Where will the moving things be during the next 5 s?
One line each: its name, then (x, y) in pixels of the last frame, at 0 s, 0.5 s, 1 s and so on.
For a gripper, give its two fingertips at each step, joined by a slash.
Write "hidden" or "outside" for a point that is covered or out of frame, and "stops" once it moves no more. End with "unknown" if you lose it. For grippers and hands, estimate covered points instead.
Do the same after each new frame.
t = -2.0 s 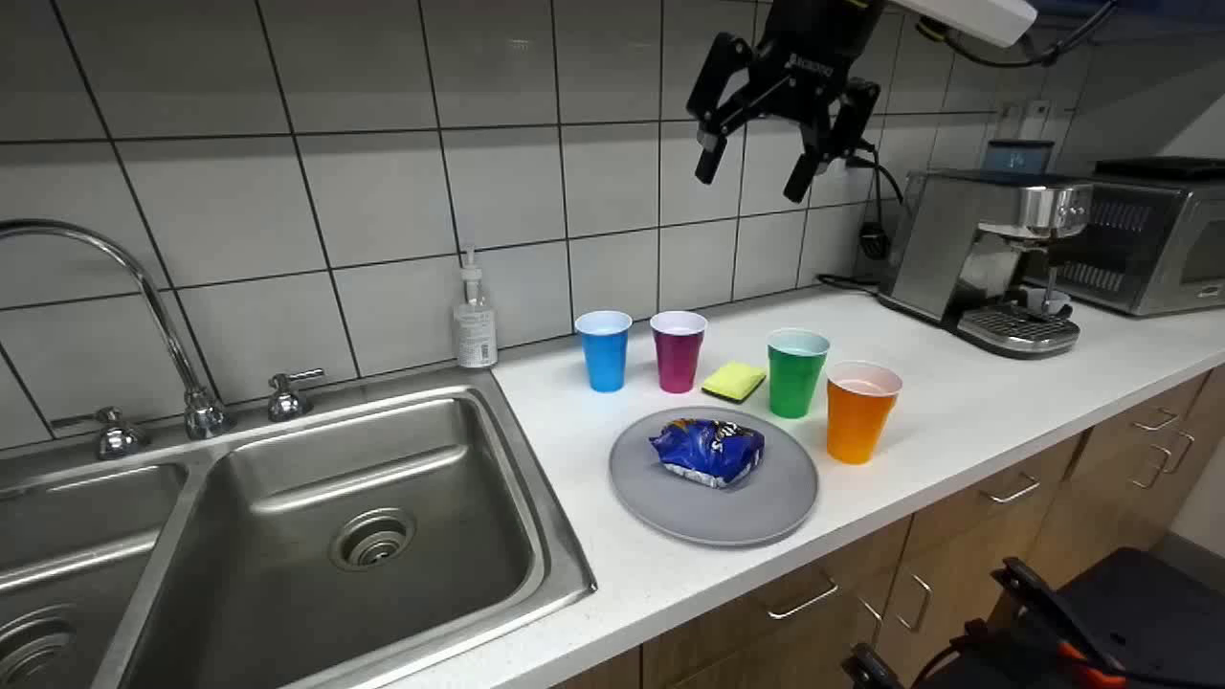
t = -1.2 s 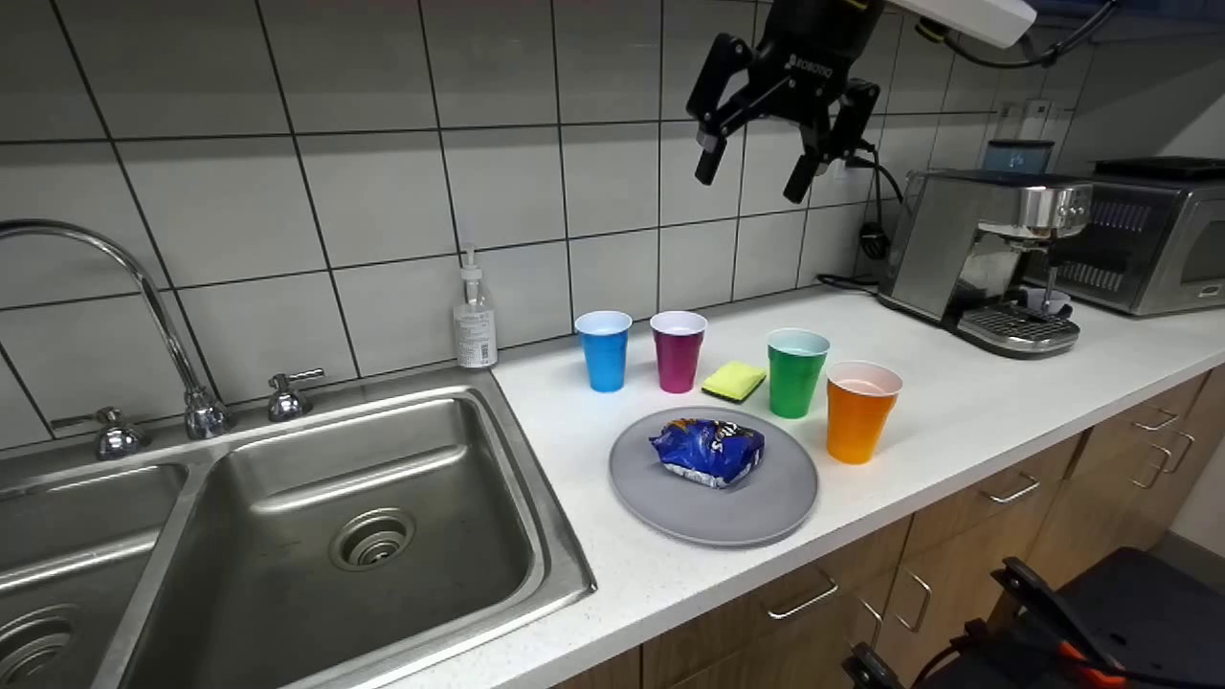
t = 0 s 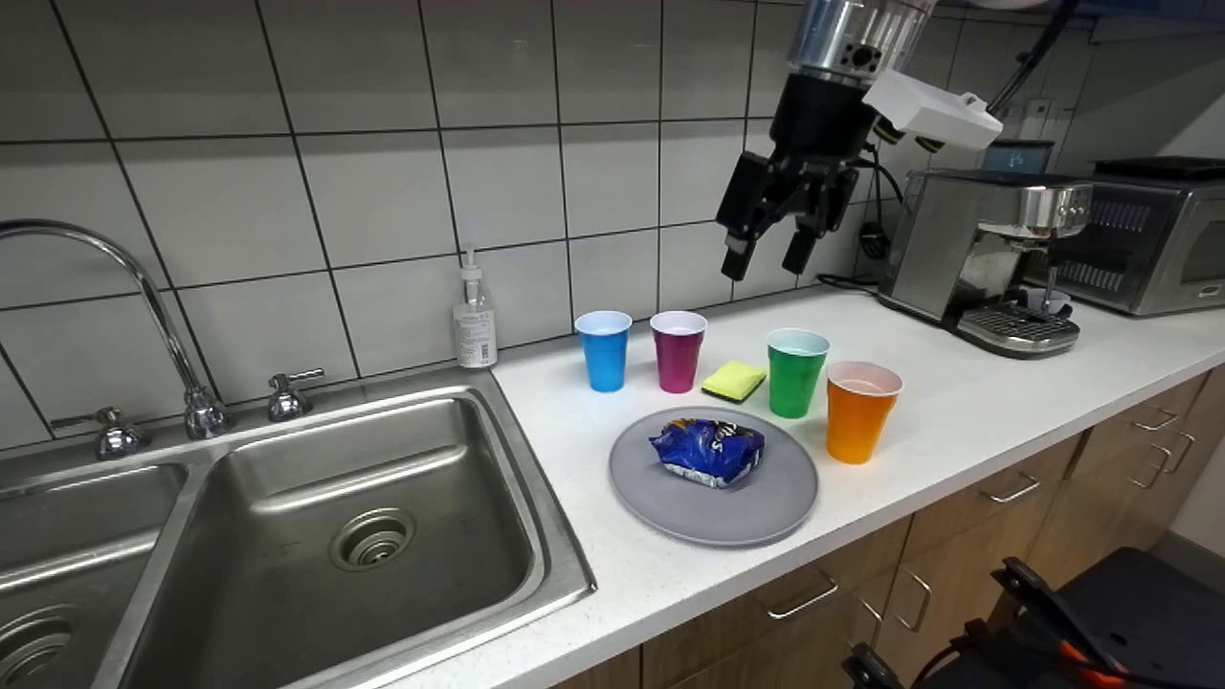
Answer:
gripper: (788, 268)/(737, 277) (773, 298)/(739, 317) (756, 335)/(733, 359) (741, 356)/(726, 384) (731, 381)/(721, 413) (718, 391)/(707, 425) (712, 401)/(705, 425) (715, 403)/(709, 424) (720, 396)/(712, 431) (719, 412)/(713, 436) (716, 425)/(715, 428)

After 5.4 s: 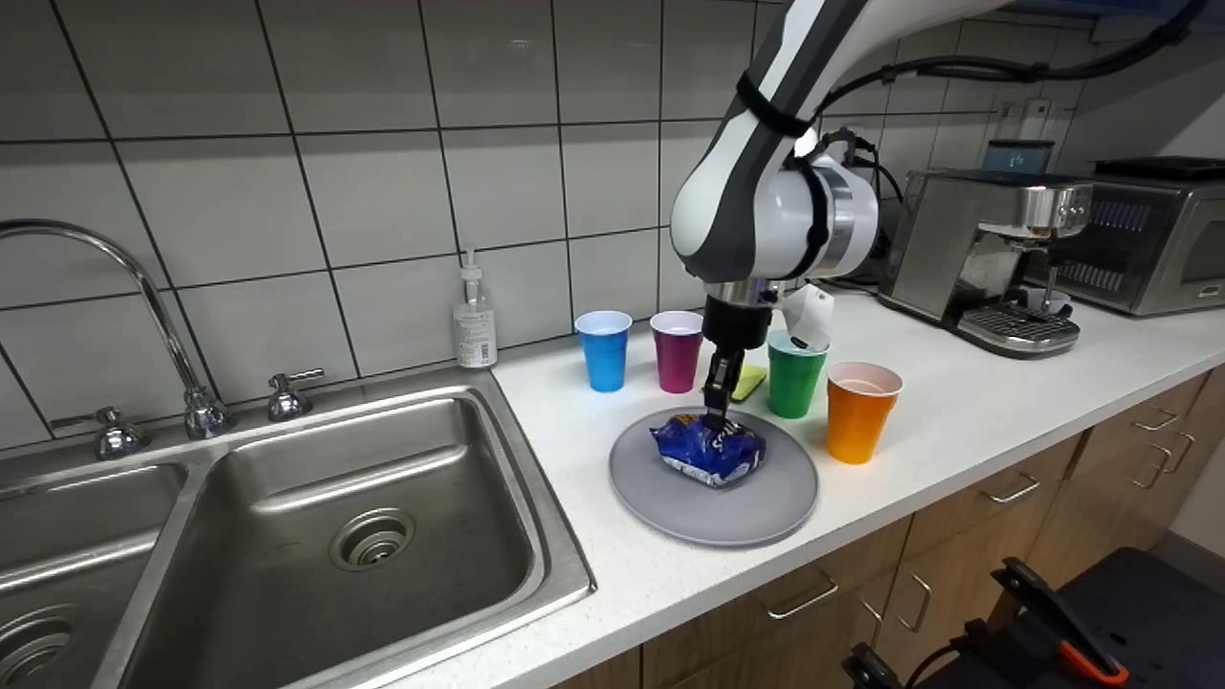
blue snack bag: (710, 450) (696, 409) (708, 343) (738, 311) (775, 296) (828, 280) (882, 265) (921, 273) (928, 313) (940, 348) (946, 369)
gripper: (714, 426)/(714, 426) (701, 386)/(701, 386) (715, 323)/(715, 324) (743, 291)/(743, 292) (781, 277)/(780, 277) (828, 257)/(828, 258) (888, 240)/(888, 240) (936, 252)/(936, 252) (937, 294)/(936, 294) (950, 330)/(950, 330) (953, 354)/(953, 354)

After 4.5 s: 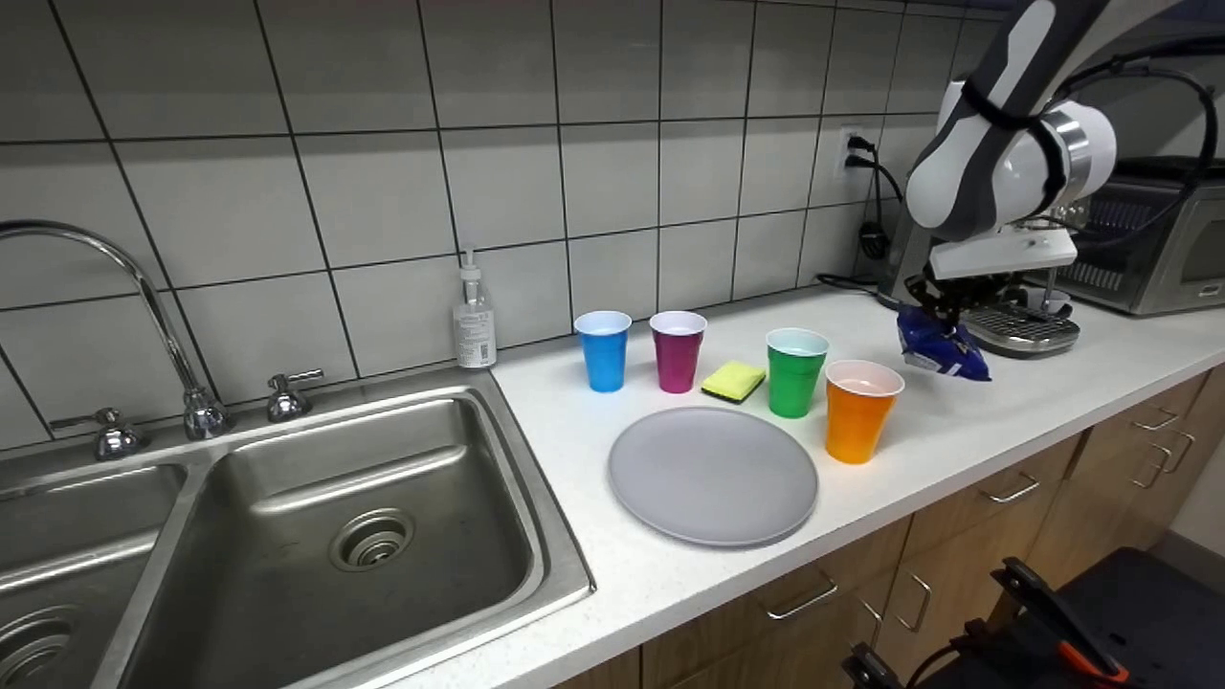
blue snack bag: (940, 346) (947, 368) (942, 381) (934, 387) stops
gripper: (949, 328)/(949, 328) (953, 353)/(953, 353) (952, 363)/(951, 364) (957, 350)/(930, 354) (952, 289)/(891, 296) (910, 243)/(850, 249) (873, 240)/(815, 246) (866, 258)/(812, 265) (869, 272)/(817, 281) (869, 272)/(816, 281) (876, 289)/(824, 300)

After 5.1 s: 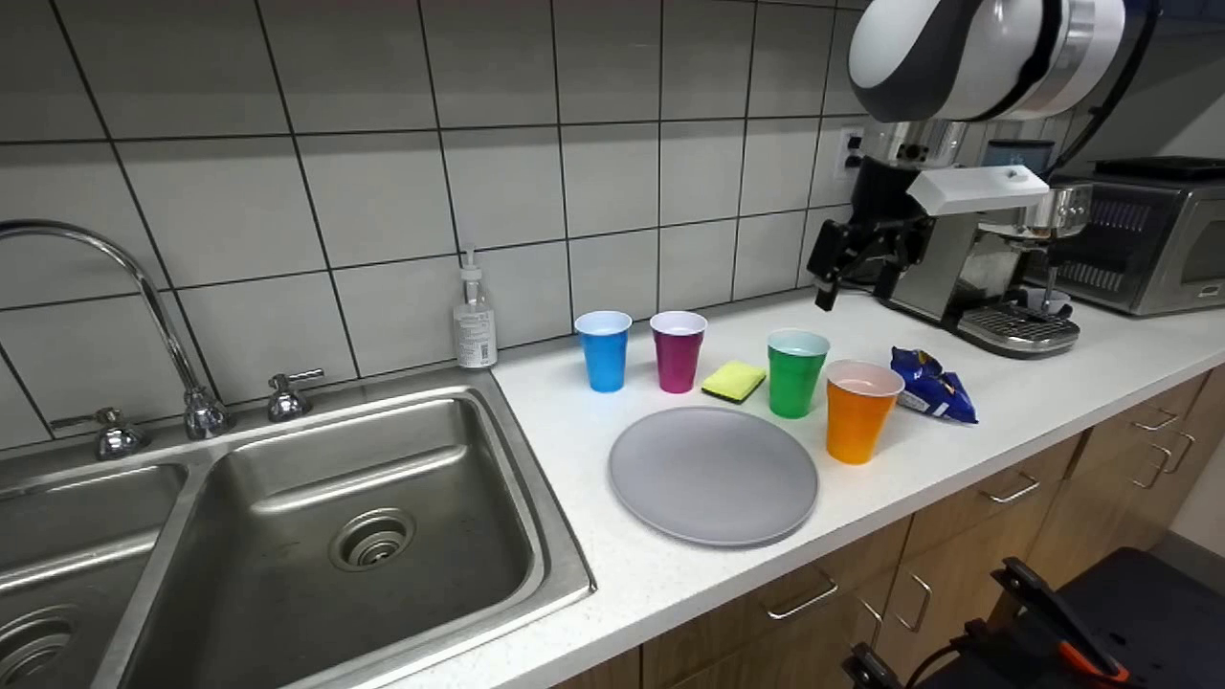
gripper: (878, 295)/(827, 307) (879, 320)/(830, 338) (871, 336)/(824, 356) (865, 359)/(818, 380) (848, 378)/(802, 399) (836, 382)/(793, 403) (822, 394)/(805, 402) (819, 390)/(816, 391) (819, 389)/(817, 390) (825, 388)/(823, 389) (832, 372)/(829, 373)

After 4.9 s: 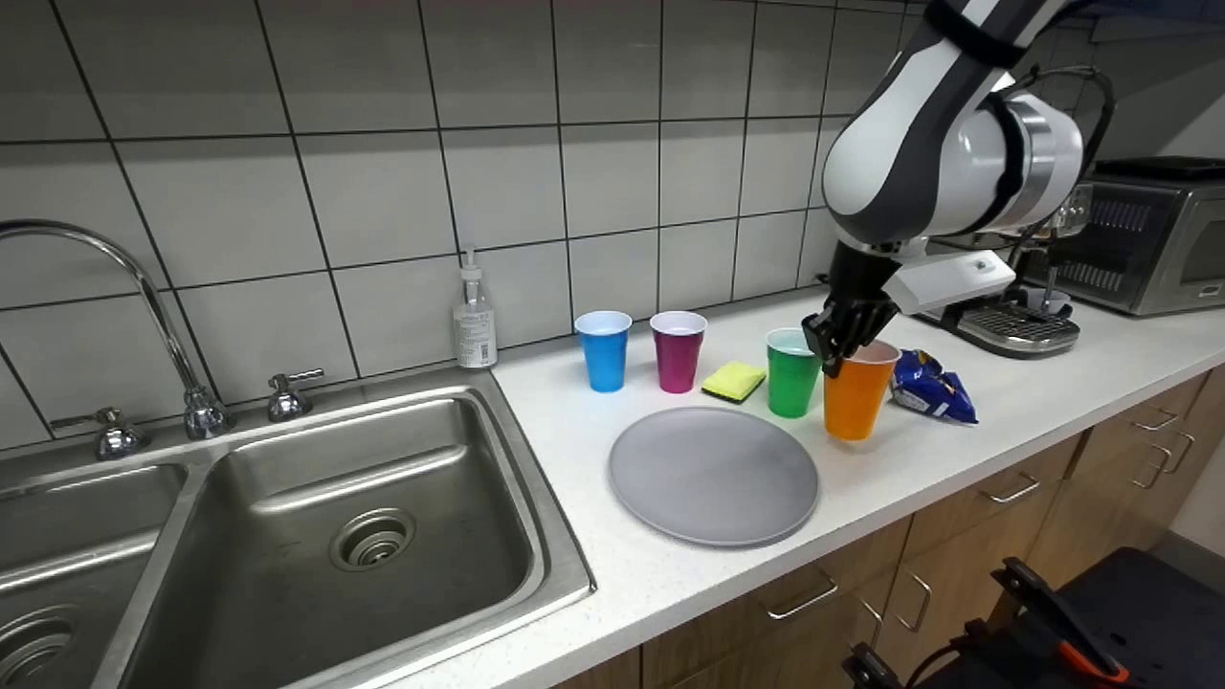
orange plastic cup: (857, 389) (824, 394) (791, 399) (765, 405) (750, 415) (737, 426) (733, 439) (728, 446) (723, 455) (715, 465) (708, 467)
gripper: (831, 374)/(829, 375) (821, 374)/(818, 376) (776, 381)/(774, 382) (735, 395)/(733, 396) (719, 405)/(717, 407) (715, 415)/(713, 417) (713, 427)/(712, 429) (709, 436)/(708, 438) (704, 449)/(703, 451) (694, 459)/(693, 462) (691, 462)/(687, 468)

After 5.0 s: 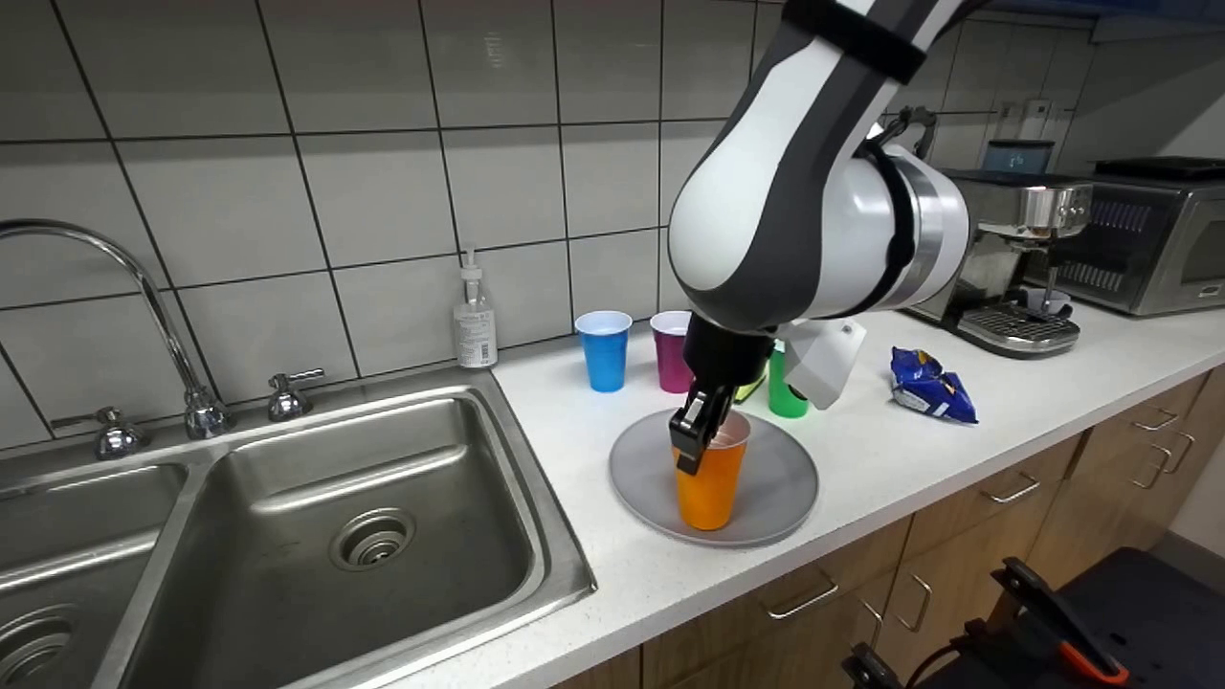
gripper: (691, 462)/(687, 468) (705, 450)/(686, 484) (718, 423)/(693, 466) (730, 381)/(706, 415) (749, 348)/(723, 375) (791, 333)/(758, 357) (827, 319)/(780, 337) (852, 319)/(798, 331) (862, 314)/(807, 324) (860, 318)/(804, 327) (860, 327)/(804, 335)

